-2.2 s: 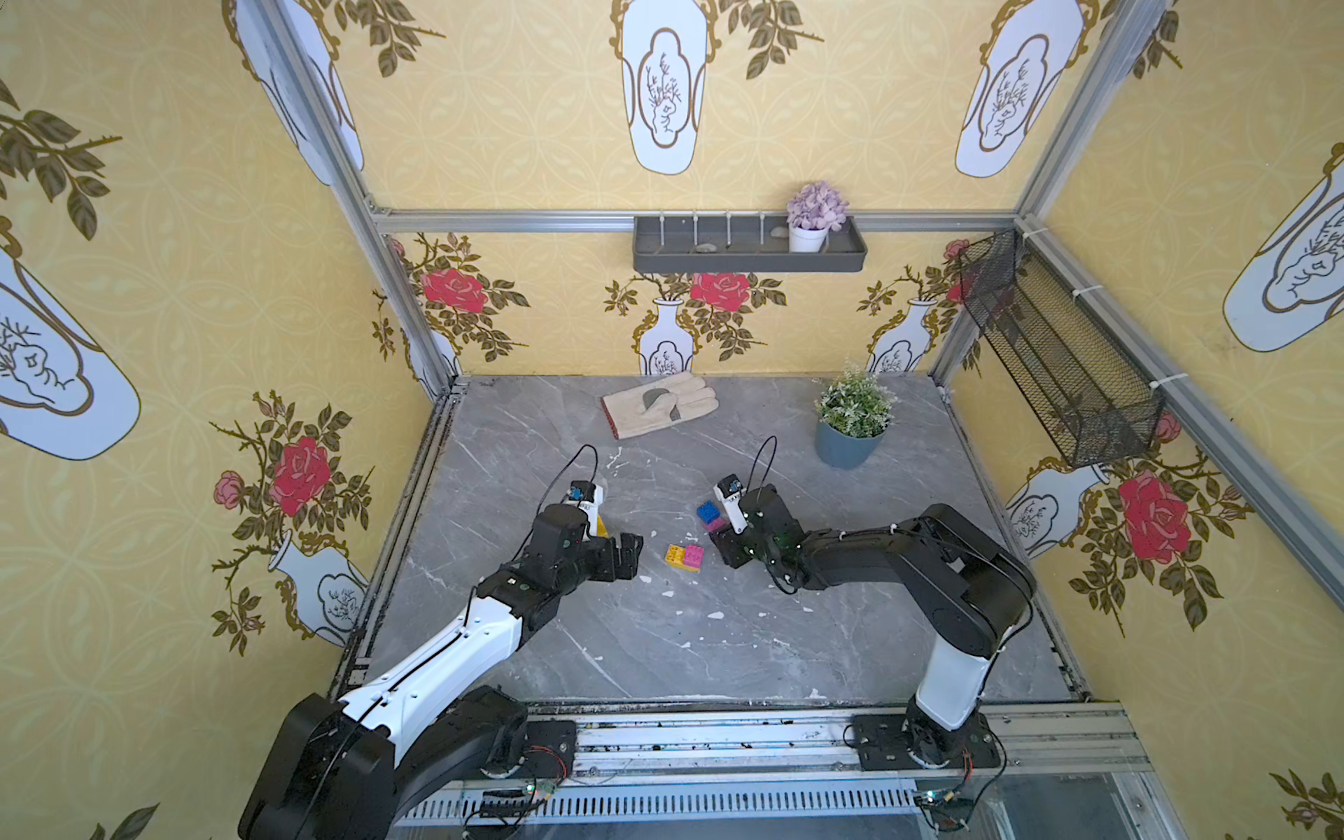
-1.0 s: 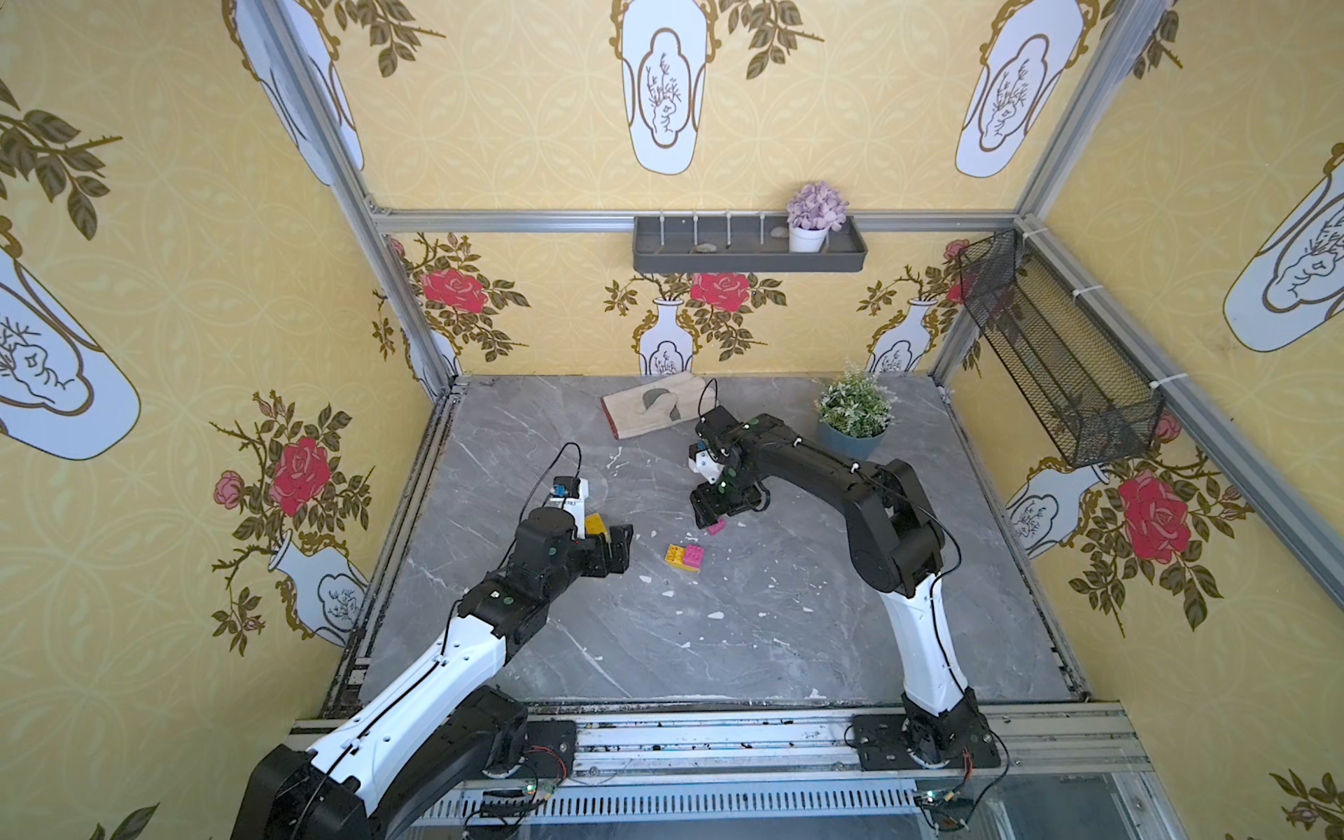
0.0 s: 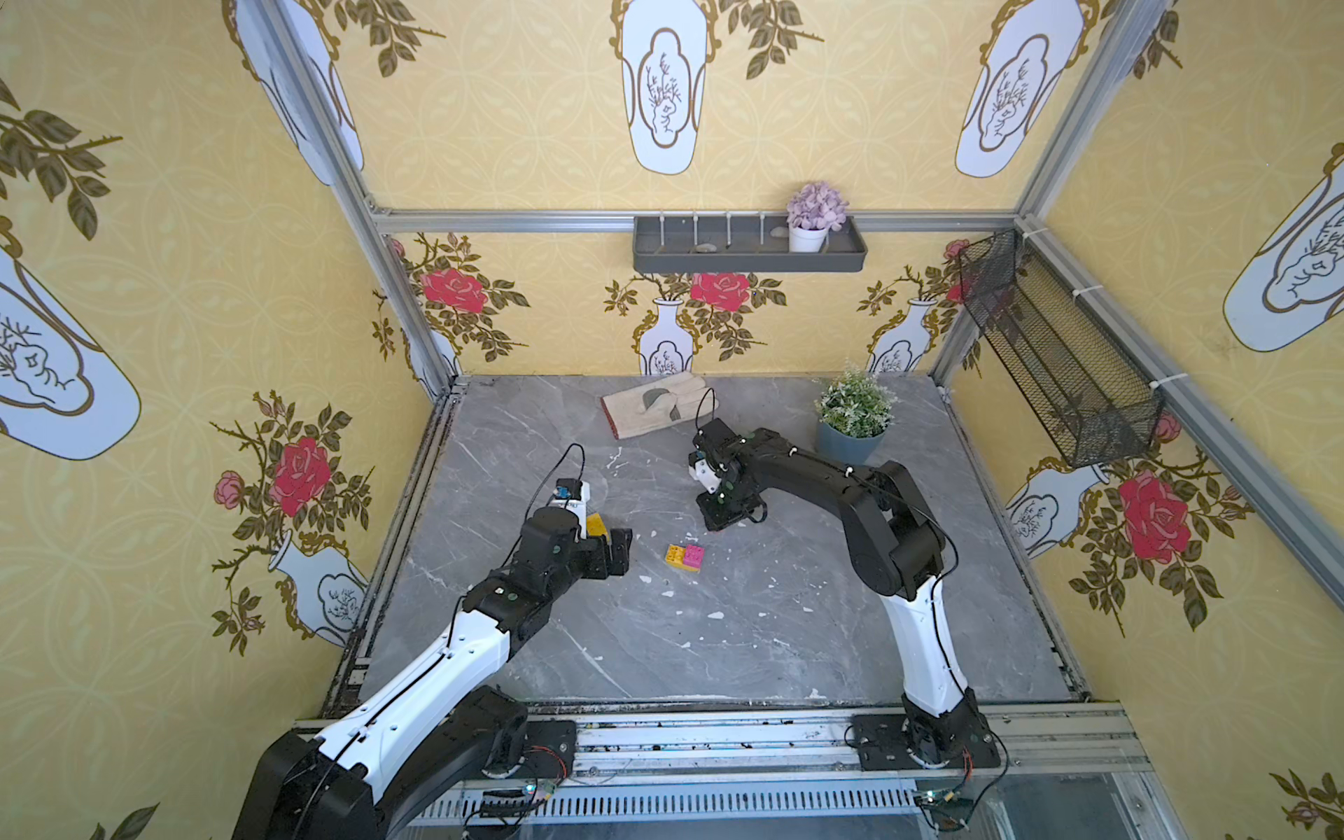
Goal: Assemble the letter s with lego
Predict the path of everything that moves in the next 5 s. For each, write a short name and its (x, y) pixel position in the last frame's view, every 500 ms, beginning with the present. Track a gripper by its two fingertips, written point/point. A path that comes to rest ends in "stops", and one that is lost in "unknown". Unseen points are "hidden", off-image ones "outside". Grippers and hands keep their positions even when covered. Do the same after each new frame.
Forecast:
right gripper: (699, 512)/(712, 531) (708, 511)/(719, 530) (702, 516)/(714, 535) (682, 525)/(695, 544) (676, 548)/(701, 561) stops

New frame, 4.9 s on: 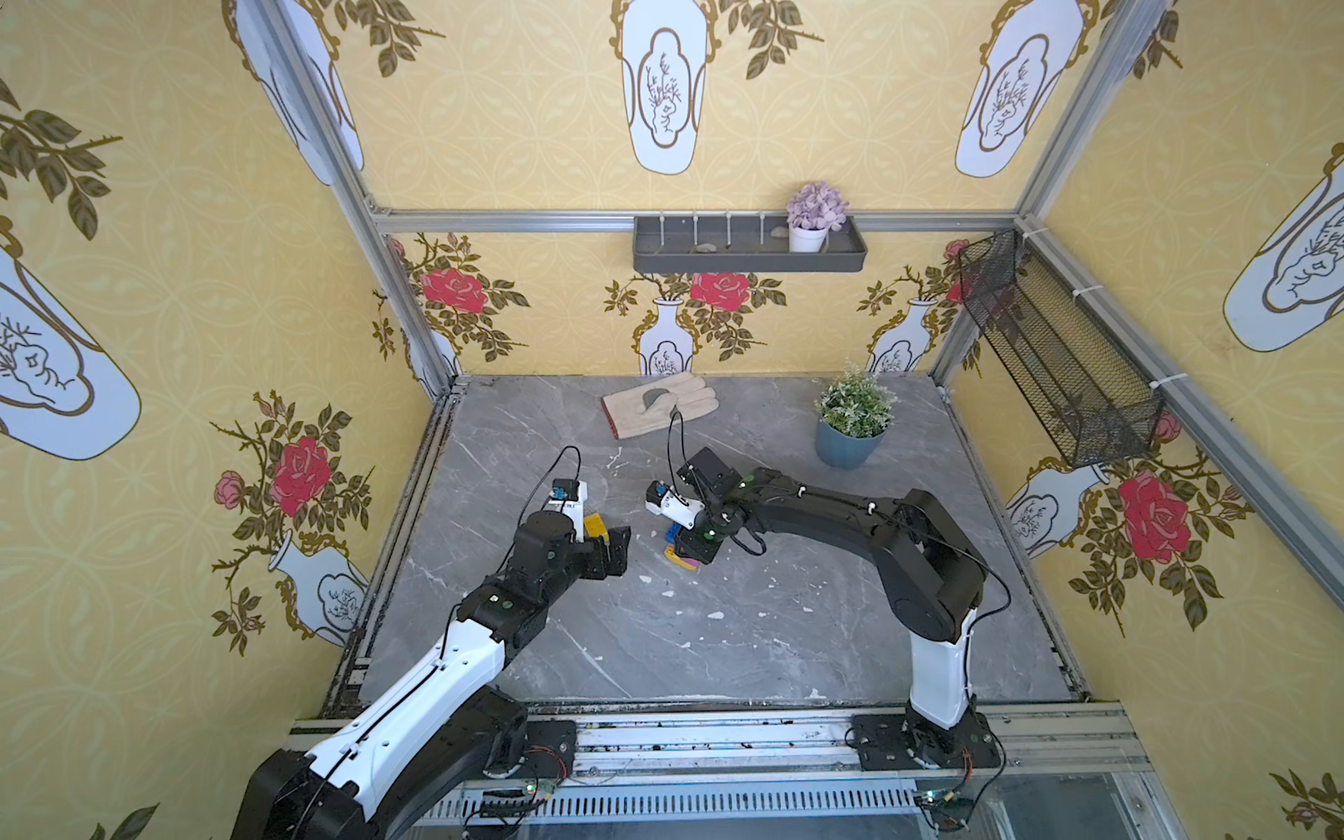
left gripper: (630, 529)/(626, 571) (630, 531)/(626, 571) (630, 531)/(626, 571) (630, 531)/(624, 573) (630, 531)/(624, 571) (634, 533)/(627, 573) (634, 533)/(628, 573) (634, 533)/(628, 573) (634, 533)/(628, 573) (634, 533)/(628, 573) (584, 514)/(594, 546)
right gripper: (676, 548)/(699, 563) (673, 546)/(696, 563) (676, 546)/(699, 563) (685, 548)/(706, 567) (716, 519)/(739, 544) (709, 536)/(734, 549) (695, 535)/(725, 546) (693, 535)/(720, 546) (691, 535)/(716, 544) (697, 517)/(716, 529) (680, 496)/(699, 510)

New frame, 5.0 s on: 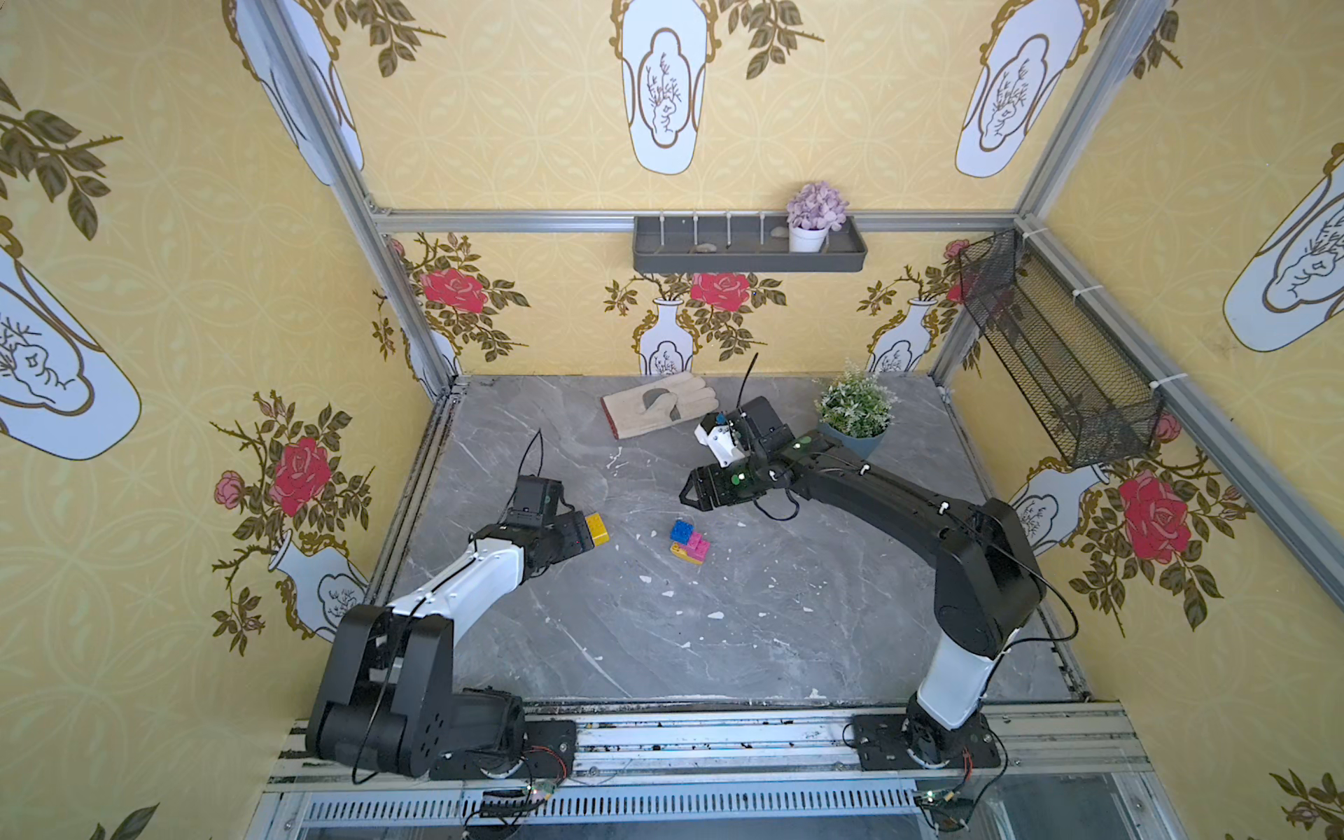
yellow lego brick: (596, 529) (596, 529) (592, 533) hidden (580, 535) (578, 534) (604, 510) (620, 522) (630, 544) (640, 567) (643, 571)
left gripper: (584, 514)/(594, 546) (605, 502)/(611, 527) (603, 519)/(607, 538) (598, 525)/(601, 544) (595, 535)/(569, 542) (593, 538)/(563, 540) (616, 511)/(600, 531) (613, 502)/(602, 527) (603, 500)/(594, 524) (592, 498)/(586, 521) (582, 504)/(575, 531)
right gripper: (680, 496)/(699, 510) (699, 508)/(716, 523) (716, 512)/(735, 525) (718, 523)/(737, 535) (713, 535)/(735, 555) (724, 497)/(747, 523) (710, 543)/(740, 567) (686, 555)/(715, 578) (661, 554)/(688, 576) (637, 553)/(661, 574) (644, 554)/(650, 573)

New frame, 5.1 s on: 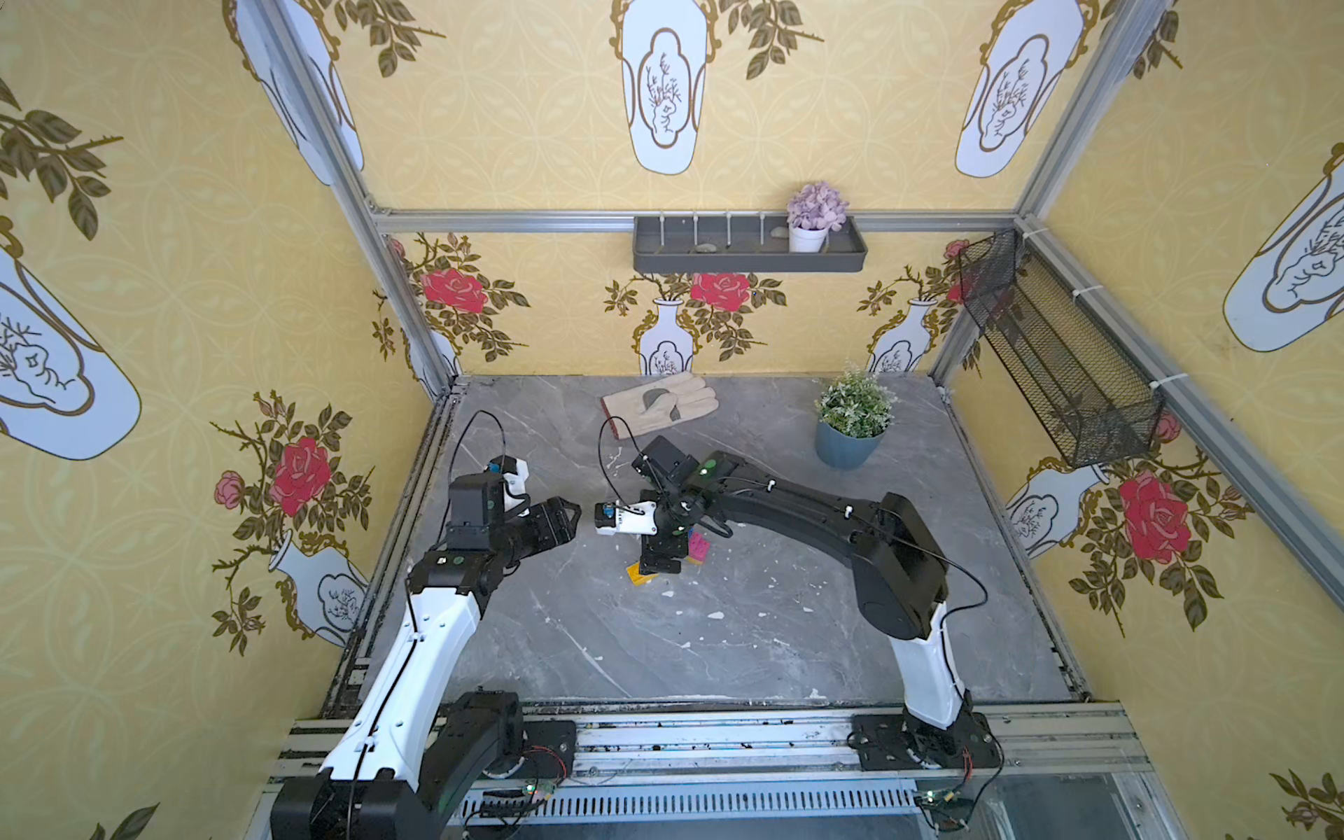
yellow lego brick: (643, 571) (643, 571) (643, 569) (643, 488) (672, 469) (643, 453) (638, 447) (632, 441) (630, 436) (622, 443) hidden
left gripper: (580, 506)/(573, 533) (582, 508)/(578, 533) (586, 506)/(582, 529) (597, 493)/(586, 519) (641, 488)/(622, 524) (643, 466)/(624, 499) (639, 451)/(623, 479) (642, 451)/(629, 472) (639, 448)/(631, 465) (631, 461)/(625, 477) (625, 507)/(623, 528)
right gripper: (647, 554)/(649, 573) (647, 561)/(652, 581) (641, 561)/(647, 580) (642, 482)/(643, 503) (663, 467)/(674, 481) (634, 445)/(643, 459) (631, 441)/(642, 456) (626, 438)/(639, 453) (634, 427)/(649, 444) (670, 418)/(690, 437) (690, 492)/(719, 511)

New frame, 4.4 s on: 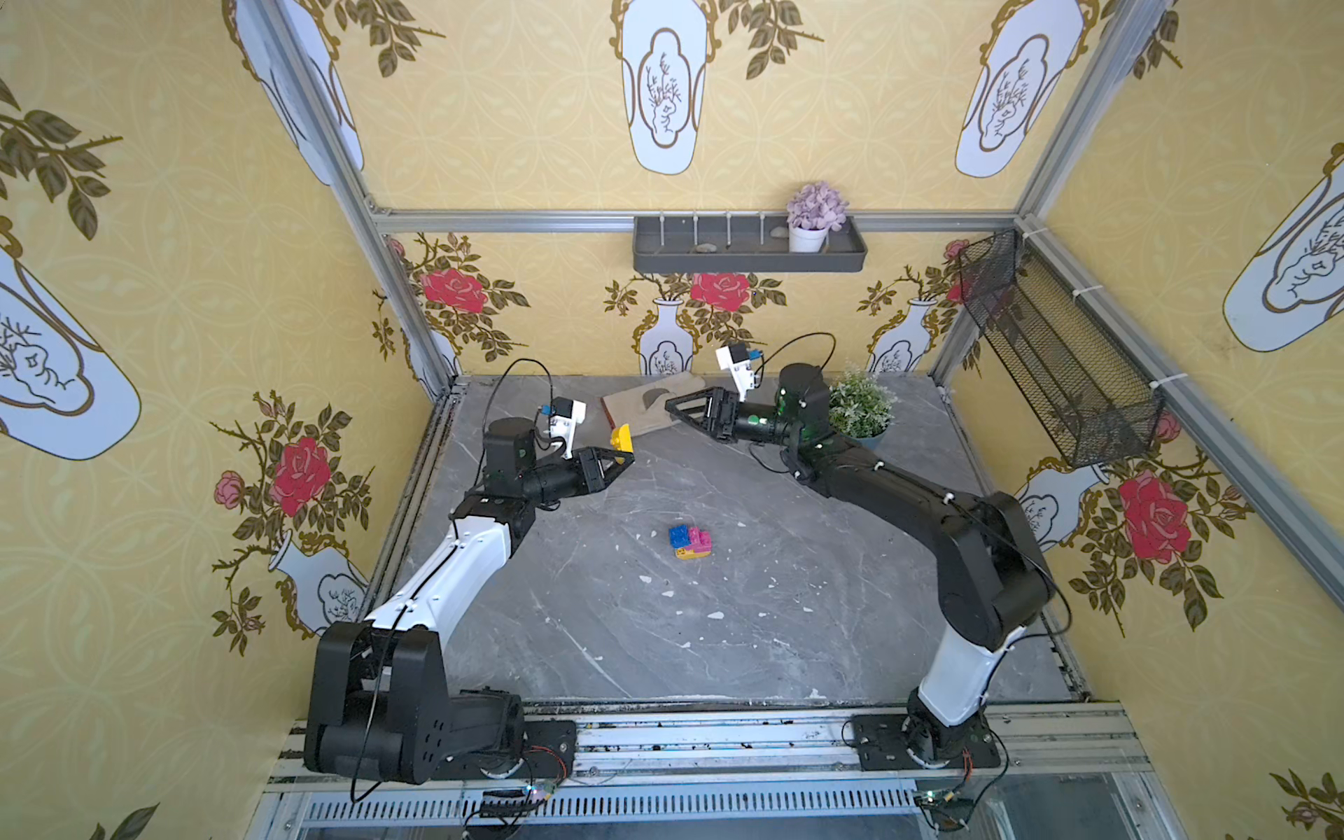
yellow lego brick: (622, 443) hidden hidden (609, 542) stops
left gripper: (632, 451)/(626, 466) (626, 498)/(623, 518) (622, 525)/(622, 548) (636, 506)/(636, 523) (645, 504)/(643, 518) (647, 502)/(644, 517) (647, 502)/(645, 516) (648, 501)/(646, 515) (649, 500)/(647, 514) (637, 508)/(635, 526) (621, 520)/(619, 543)
right gripper: (666, 403)/(685, 422) (686, 477)/(714, 496) (695, 532)/(730, 549) (693, 537)/(724, 554) (691, 535)/(717, 552) stops

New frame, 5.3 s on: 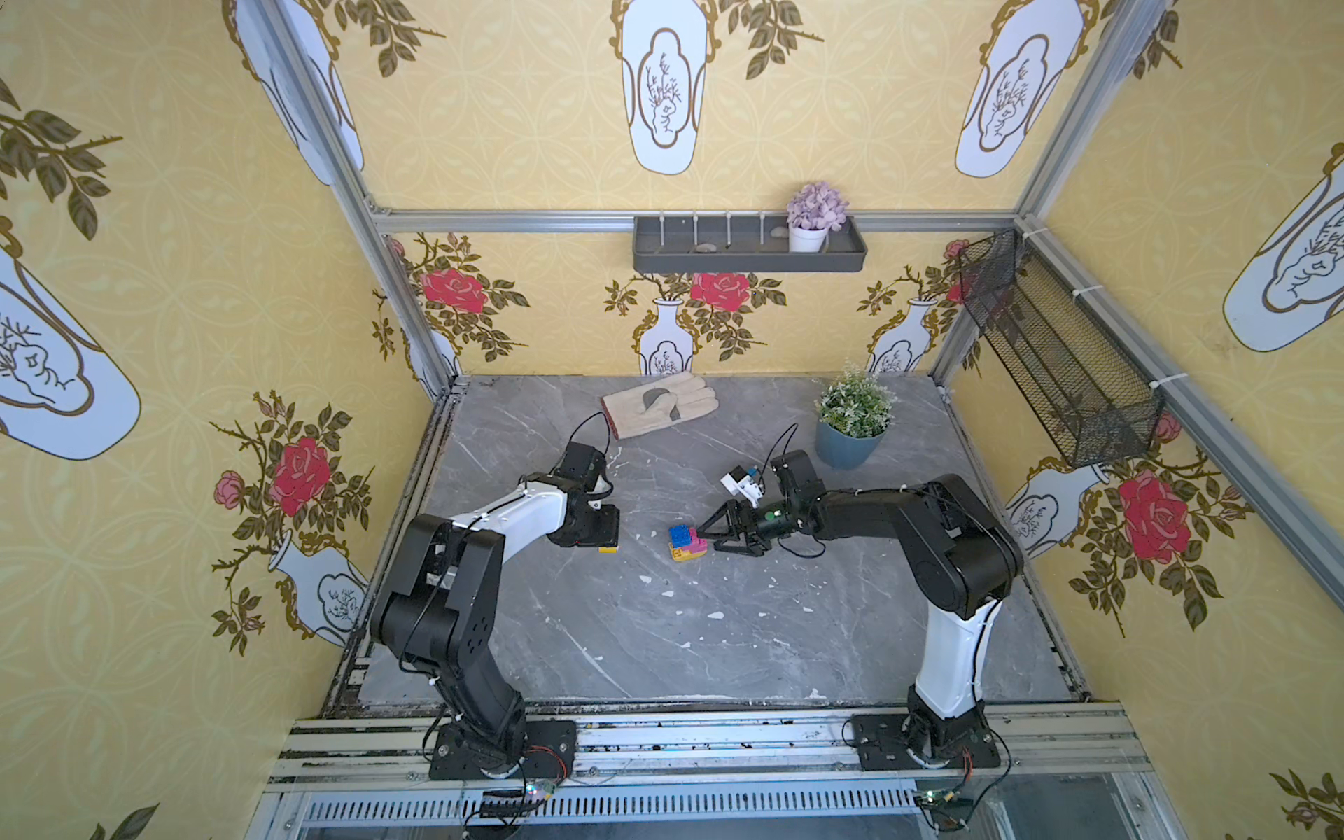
yellow lego brick: (609, 542) hidden hidden hidden hidden hidden hidden hidden (625, 500) (642, 502) (641, 505)
right gripper: (695, 531)/(714, 546) (695, 536)/(713, 551) (693, 542)/(708, 556) (688, 545)/(701, 559) (697, 538)/(711, 550) (693, 525)/(710, 541) (685, 532)/(699, 547) (680, 540)/(691, 554) stops

